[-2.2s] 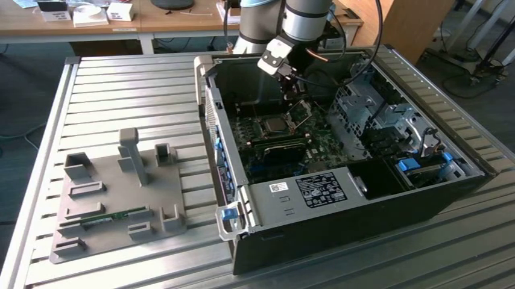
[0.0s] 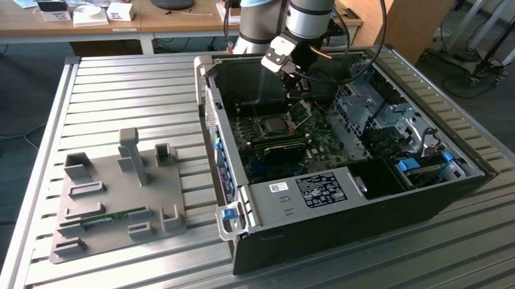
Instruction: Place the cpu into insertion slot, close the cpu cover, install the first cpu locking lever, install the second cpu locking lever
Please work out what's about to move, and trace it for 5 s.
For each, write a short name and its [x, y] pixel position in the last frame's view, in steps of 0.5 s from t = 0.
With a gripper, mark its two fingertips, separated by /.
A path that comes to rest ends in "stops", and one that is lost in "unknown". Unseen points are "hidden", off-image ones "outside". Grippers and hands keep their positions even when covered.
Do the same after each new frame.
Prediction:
gripper: [289, 103]/[289, 103] [291, 103]/[291, 103] [291, 103]/[291, 103] [291, 103]/[291, 103] [293, 103]/[293, 103] [295, 103]/[295, 103] [297, 103]/[297, 102] [301, 102]/[301, 102] [304, 102]/[304, 102] [308, 101]/[307, 101] [311, 101]/[311, 101]

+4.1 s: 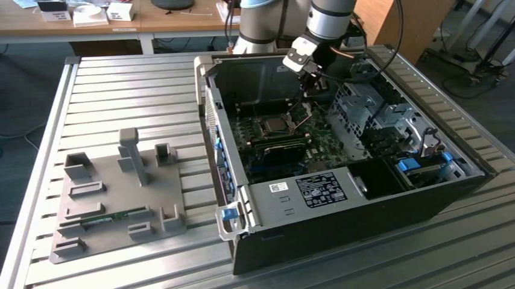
gripper: [305, 102]/[305, 101] [308, 101]/[308, 101] [312, 101]/[312, 101] [315, 100]/[315, 100] [318, 100]/[317, 100] [318, 101]/[318, 101] [318, 102]/[317, 102] [317, 104]/[317, 104] stops

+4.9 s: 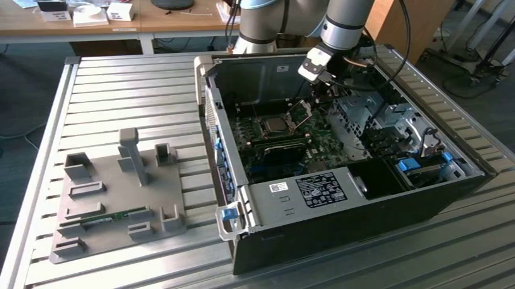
gripper: [316, 106]/[316, 106] [316, 107]/[316, 106] [315, 107]/[315, 106] [315, 107]/[315, 106] [314, 107]/[314, 107] [312, 107]/[312, 107] [310, 108]/[310, 107] [309, 108]/[308, 108] [307, 108]/[307, 108] stops

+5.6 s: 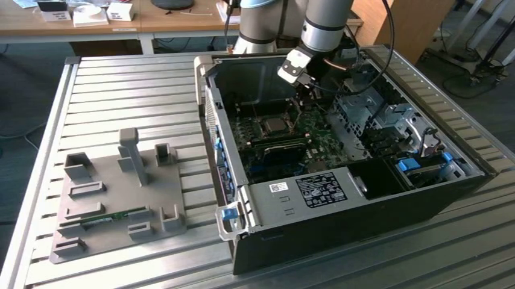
metal CPU socket cover: [293, 112] [291, 112] [282, 119] [276, 124] stops
gripper: [302, 109]/[302, 109] [299, 110]/[299, 109] [296, 110]/[296, 110] [294, 111]/[294, 111] [293, 111]/[293, 111] [293, 111]/[293, 111] [293, 111]/[292, 111] [291, 111]/[291, 111] [290, 111]/[290, 111] stops

